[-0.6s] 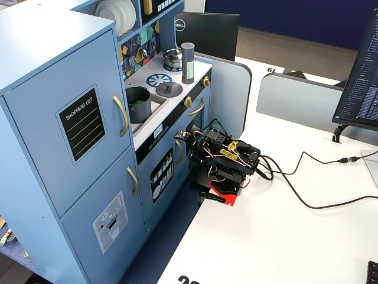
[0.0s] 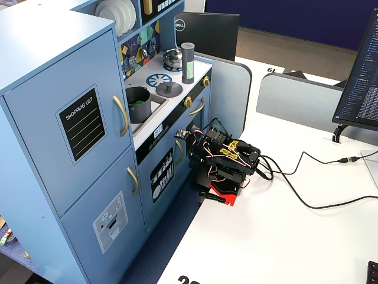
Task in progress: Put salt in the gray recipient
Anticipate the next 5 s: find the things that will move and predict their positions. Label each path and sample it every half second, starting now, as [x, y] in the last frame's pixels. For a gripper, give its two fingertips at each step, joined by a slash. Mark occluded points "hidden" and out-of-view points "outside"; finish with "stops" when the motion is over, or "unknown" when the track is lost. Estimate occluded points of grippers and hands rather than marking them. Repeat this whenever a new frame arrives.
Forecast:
gray salt shaker: [188, 63] [188, 63] [188, 63] [188, 63] [187, 63] [187, 63] [181, 58] [154, 71] [140, 73] [136, 75] [133, 77]
robot gripper: [189, 167]/[191, 166] [186, 130]/[195, 130] [183, 93]/[199, 94] [180, 69]/[199, 71] [178, 65]/[196, 66] [177, 60]/[192, 60] [171, 54]/[185, 59] [147, 62]/[156, 76] [137, 61]/[137, 80] [132, 63]/[126, 81] [128, 64]/[124, 81]

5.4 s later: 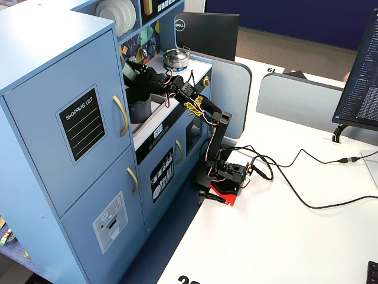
gray salt shaker: [132, 75] [132, 76] [150, 58] [173, 40] [190, 52] [190, 61] [190, 62] stops
robot gripper: [128, 62]/[123, 79] [127, 62]/[123, 80] [145, 49]/[149, 64] [164, 33]/[177, 43] [179, 49]/[194, 51] [181, 59]/[196, 60] [180, 60]/[196, 61] [174, 63]/[194, 62] [185, 79]/[198, 78] [183, 141]/[188, 141] [187, 166]/[190, 166]

